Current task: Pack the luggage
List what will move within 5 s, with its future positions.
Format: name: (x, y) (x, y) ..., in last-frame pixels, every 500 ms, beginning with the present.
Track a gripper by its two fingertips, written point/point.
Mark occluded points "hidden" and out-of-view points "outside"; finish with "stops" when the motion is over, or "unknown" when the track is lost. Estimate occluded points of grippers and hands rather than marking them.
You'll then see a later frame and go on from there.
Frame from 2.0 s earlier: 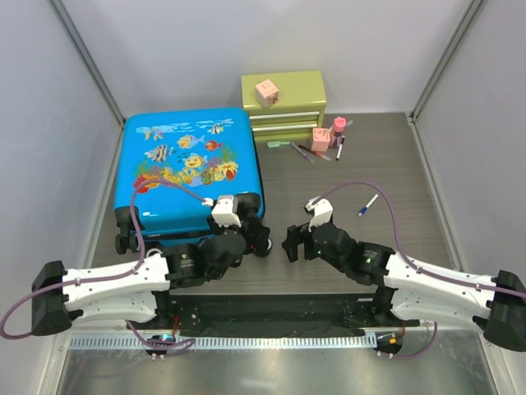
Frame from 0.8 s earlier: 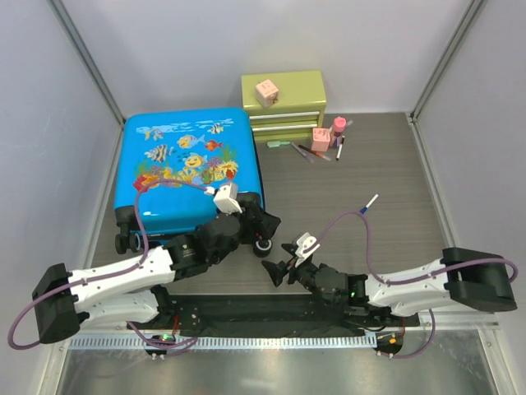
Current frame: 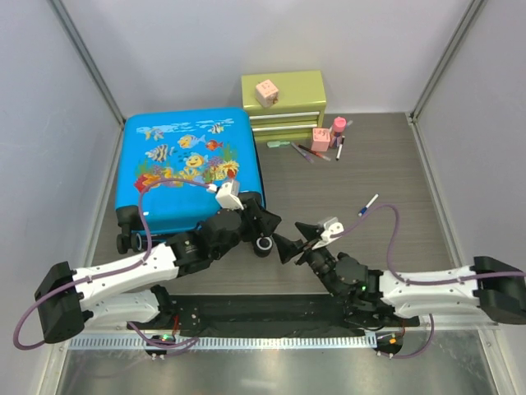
blue fish-print suitcase: (189, 178) (178, 180) (172, 180) (168, 180) (167, 180) (165, 179) (165, 179) (166, 182) (180, 189) (210, 194) (236, 197)
robot's left gripper: (261, 219)/(278, 216) (240, 229)/(255, 226) (216, 239)/(232, 236) (201, 242)/(218, 238) (186, 244)/(202, 240) (185, 244)/(202, 241) (183, 245)/(200, 241) (176, 248)/(194, 246) (176, 257)/(194, 257) (190, 262)/(207, 267) (214, 268)/(228, 275)
robot's right gripper: (274, 233)/(295, 222) (277, 204)/(299, 198) (255, 194)/(273, 191) (255, 167)/(271, 170) (247, 147)/(264, 151) (245, 145)/(261, 148) (243, 147)/(256, 146) (247, 155)/(249, 155) (265, 174)/(268, 174) (297, 192)/(300, 192) (326, 210)/(339, 212)

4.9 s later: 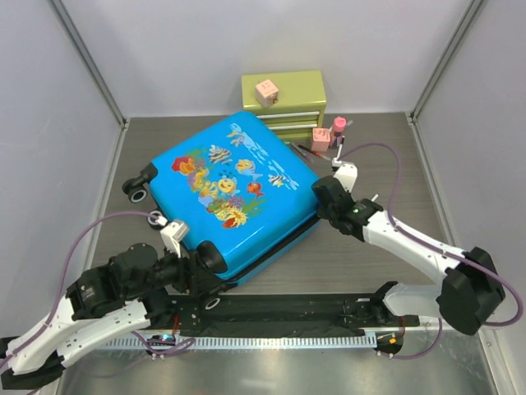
blue fish-print suitcase: (233, 198) (241, 193) (242, 192) stops
robot's left gripper: (207, 269)/(222, 276) (225, 258)/(238, 265) (226, 258)/(238, 264) (226, 257)/(239, 264) (229, 257)/(241, 263) (229, 255)/(242, 261) (224, 256)/(236, 263) (229, 253)/(240, 260) stops
robot's right gripper: (322, 206)/(325, 207) (310, 216)/(335, 216) (319, 206)/(347, 206) (322, 209)/(350, 210) (323, 210)/(353, 211) (324, 212)/(354, 213) (329, 212)/(357, 215) (344, 190)/(365, 202) (329, 178)/(346, 188) stops

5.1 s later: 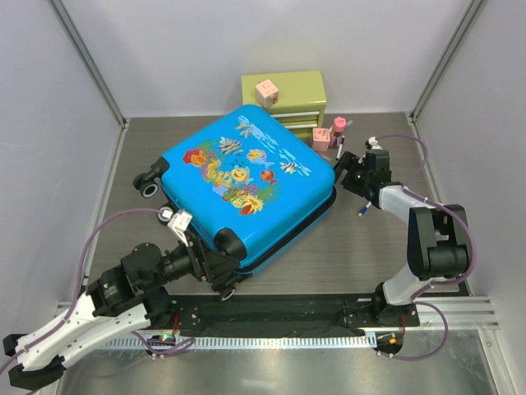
robot's left gripper: (230, 254)/(240, 259) (235, 254)/(245, 258) (232, 254)/(241, 258) (236, 256)/(243, 259) (224, 248)/(233, 253) (188, 243)/(204, 243) (176, 248)/(194, 245) (175, 248)/(194, 245) (174, 248)/(193, 246) (179, 247)/(198, 246) (209, 252)/(223, 254)
robot's right gripper: (325, 177)/(344, 186) (325, 177)/(342, 186) (324, 177)/(341, 187) (338, 192)/(361, 203) (321, 208)/(345, 214) (278, 256)/(301, 249) (233, 295)/(261, 278) (198, 292)/(230, 278) (188, 280)/(218, 269) (205, 277)/(224, 272) (232, 272)/(250, 266)

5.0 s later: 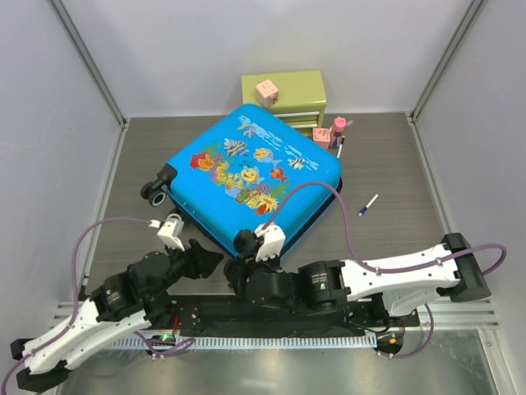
blue fish-print suitcase: (251, 189) (253, 187) (254, 185) (254, 185) (253, 185) (253, 185) (253, 185) (252, 185) (250, 183) (248, 180) (246, 179)
robot's left gripper: (207, 251)/(222, 253) (223, 252)/(234, 258) (231, 253)/(241, 261) (240, 256)/(250, 265) (235, 253)/(248, 261) (236, 253)/(249, 261) (237, 250)/(249, 256) (246, 254)/(247, 254) (246, 253)/(246, 253) (238, 250)/(238, 250) (230, 247)/(230, 247)
robot's right gripper: (230, 273)/(249, 267) (238, 268)/(257, 262) (240, 264)/(259, 258) (240, 264)/(259, 258) (239, 264)/(258, 258) (238, 264)/(257, 258) (238, 264)/(256, 258) (236, 264)/(255, 258) (235, 258)/(253, 253) (223, 257)/(242, 252) (215, 254)/(233, 250)

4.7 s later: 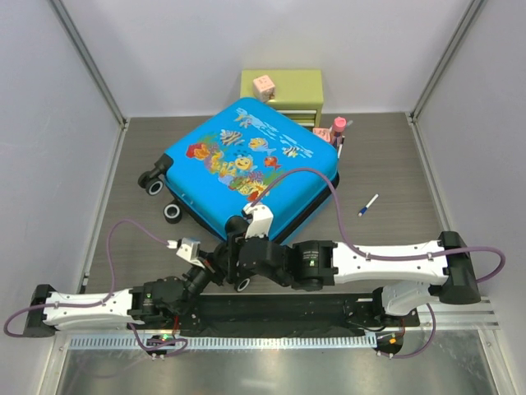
blue fish-print suitcase: (247, 179) (245, 178) (243, 177) (242, 176) (242, 176) (240, 175) (239, 174) (238, 174) (239, 175) (239, 177) (238, 181)
robot's left gripper: (235, 250)/(235, 250) (228, 246)/(229, 246) (220, 241)/(220, 241) (219, 242)/(220, 242) (220, 242)/(220, 242) (215, 240)/(215, 240) (210, 238)/(210, 238) (204, 237)/(204, 237) (194, 239)/(205, 238) (181, 242)/(202, 242) (178, 247)/(200, 250)
robot's right gripper: (220, 256)/(239, 252) (213, 253)/(232, 249) (206, 250)/(225, 247) (205, 249)/(223, 247) (205, 248)/(222, 246) (199, 246)/(218, 244) (195, 246)/(215, 244) (192, 247)/(212, 246) (190, 247)/(217, 246) (220, 227)/(249, 225) (288, 165)/(318, 170)

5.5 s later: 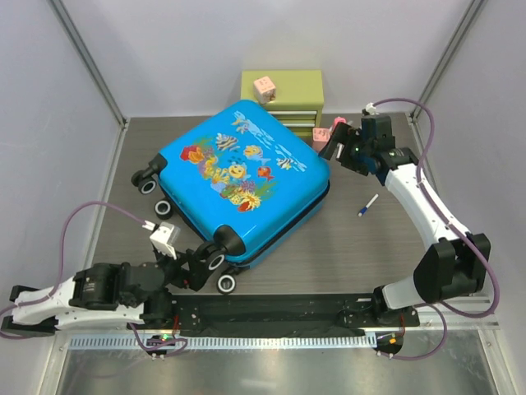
blue fish-print suitcase: (241, 187) (241, 189) (241, 189) (241, 189) (241, 189) (237, 190) (211, 196) (202, 195) (202, 195) (201, 189) (199, 177)
robot's left gripper: (193, 257)/(216, 266) (188, 257)/(202, 260) (173, 244)/(189, 231) (190, 218)/(217, 203) (186, 168)/(215, 154) (166, 214)/(188, 192) (150, 220)/(166, 193) (135, 209)/(149, 182) (134, 209)/(150, 182) (143, 217)/(159, 191) (138, 192)/(154, 167)
robot's right gripper: (321, 154)/(346, 165) (316, 158)/(339, 168) (305, 150)/(326, 158) (305, 154)/(325, 162) (305, 155)/(326, 162) (302, 156)/(322, 162) (264, 155)/(284, 160) (275, 159)/(296, 164) (293, 186)/(314, 190) (288, 182)/(301, 186) (287, 173)/(288, 173)

